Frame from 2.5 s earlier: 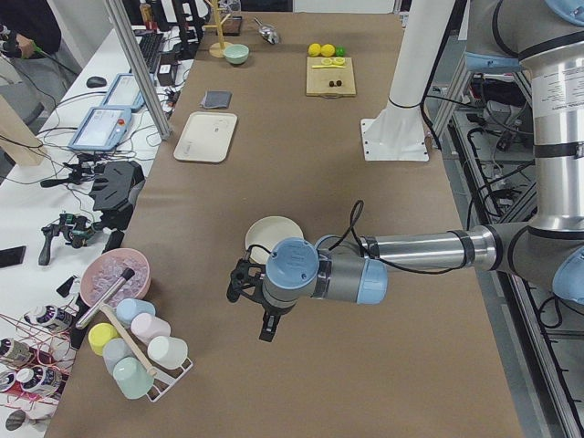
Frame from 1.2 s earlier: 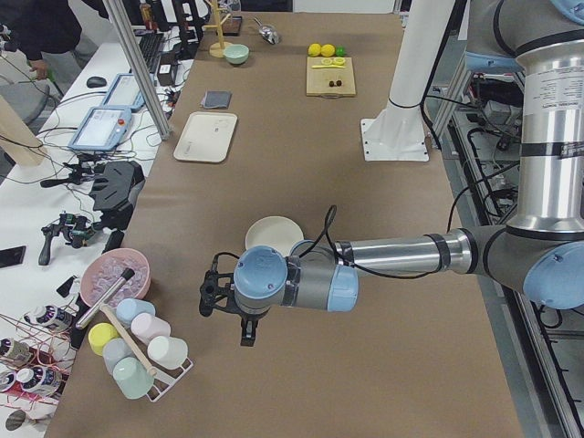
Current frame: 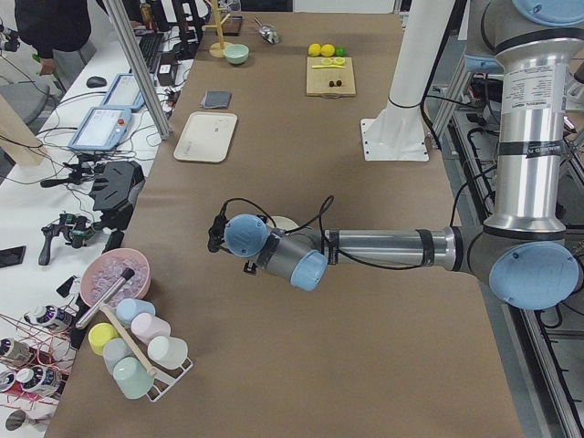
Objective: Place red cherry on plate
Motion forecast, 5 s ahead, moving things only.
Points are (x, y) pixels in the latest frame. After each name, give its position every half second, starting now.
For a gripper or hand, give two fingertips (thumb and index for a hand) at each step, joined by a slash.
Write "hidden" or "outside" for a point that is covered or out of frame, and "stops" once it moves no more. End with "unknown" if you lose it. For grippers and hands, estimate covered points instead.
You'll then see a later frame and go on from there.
cream round plate: (275, 238) (275, 238) (275, 238) (275, 238) (276, 238) (281, 237) (269, 193) (269, 158) (280, 133) (288, 119) (293, 128)
left gripper: (245, 272)/(253, 275) (242, 277)/(249, 280) (246, 278)/(252, 281) (251, 277)/(256, 280) (255, 276)/(261, 279) (258, 276)/(264, 278) (242, 231)/(247, 234) (247, 190)/(253, 192) (269, 157)/(274, 158) (284, 138)/(290, 138) (288, 148)/(293, 149)
person's hand: (43, 68)/(39, 76) (45, 67)/(42, 76) (34, 63)/(31, 71) (27, 61)/(26, 69) (31, 63)/(31, 71) (33, 65)/(33, 73) (38, 67)/(35, 76) (43, 68)/(39, 76) (47, 67)/(44, 74) (51, 66)/(49, 72) (55, 63)/(56, 69)

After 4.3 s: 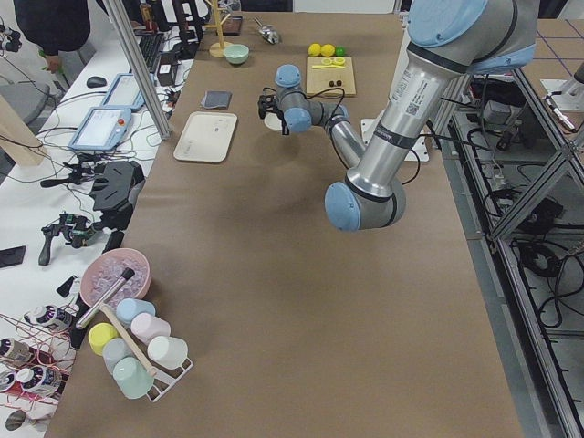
cream round plate: (287, 116) (291, 125) (295, 132) stops
left gripper: (283, 134)/(288, 135) (287, 145)/(292, 146) (287, 160)/(291, 161) (273, 191)/(278, 192) (259, 222)/(265, 223) (250, 256)/(256, 258) (250, 297)/(256, 299) (249, 337)/(256, 339) (248, 346)/(256, 348) (247, 342)/(255, 343) (246, 340)/(254, 342)
right gripper: outside outside outside outside outside outside outside outside outside (292, 16)/(296, 16) (301, 35)/(305, 35)
person's hand: (49, 67)/(47, 73) (53, 64)/(53, 70) (57, 62)/(59, 68) stops

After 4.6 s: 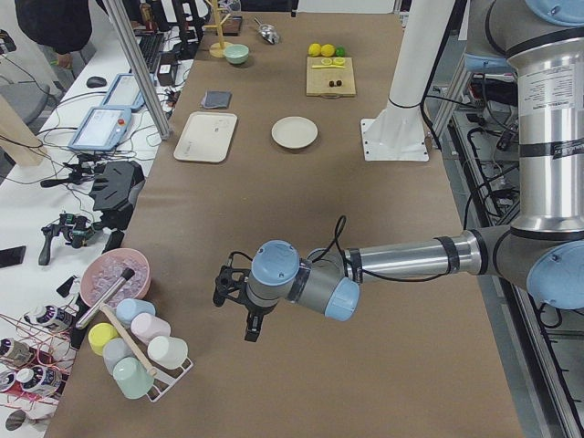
pair of dark red cherries: (335, 83) (335, 83) (335, 83) (335, 83) (335, 83) (335, 83) (335, 83) (336, 82) (335, 78) (333, 70) (321, 63)
right gripper: (292, 16)/(296, 16) (304, 41)/(308, 41) (317, 66)/(320, 66) (326, 81)/(329, 82) (330, 82)/(334, 82) (333, 82)/(337, 83) (333, 81)/(337, 82) (334, 81)/(337, 82) (333, 76)/(337, 77) (332, 67)/(335, 68) (319, 60)/(322, 60)

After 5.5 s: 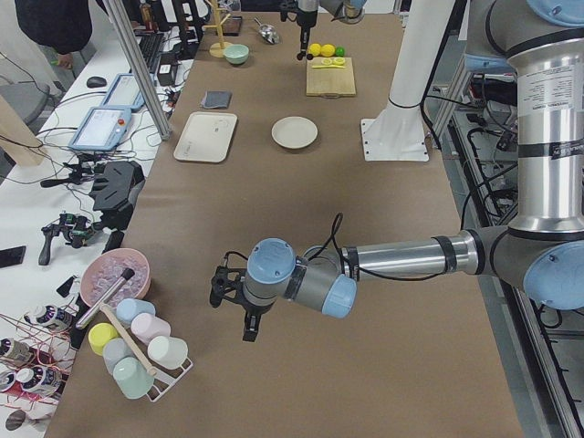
pair of dark red cherries: (305, 57) (302, 91) (297, 120) (293, 130) stops
left gripper: (245, 341)/(253, 342) (246, 342)/(253, 343) (246, 342)/(254, 343) (247, 341)/(255, 342) (247, 341)/(255, 342) (248, 341)/(255, 342) (249, 342)/(256, 343) (249, 342)/(256, 342) (247, 340)/(255, 341) (245, 336)/(254, 338) (241, 323)/(248, 325)
right gripper: (303, 53)/(306, 53) (300, 88)/(303, 88) (296, 117)/(299, 117) (292, 127)/(296, 127) (293, 128)/(297, 128) (295, 129)/(297, 129) (293, 131)/(296, 131) (289, 120)/(293, 120) (282, 85)/(285, 85) (269, 44)/(274, 44) (269, 27)/(272, 27)

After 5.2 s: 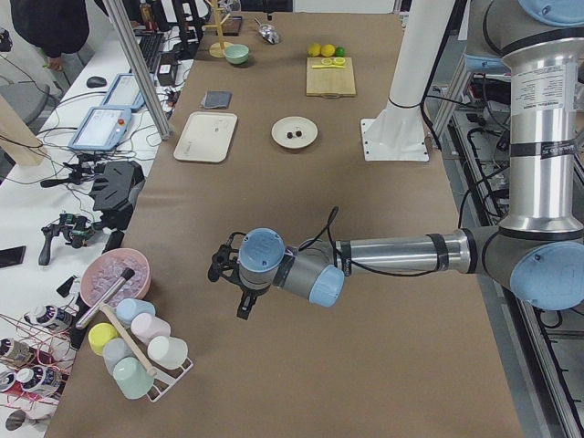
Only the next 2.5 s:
left gripper: (239, 318)/(246, 320) (249, 326)/(256, 329) (259, 335)/(267, 337) (268, 344)/(275, 345) (264, 348)/(271, 350) (260, 352)/(267, 354)

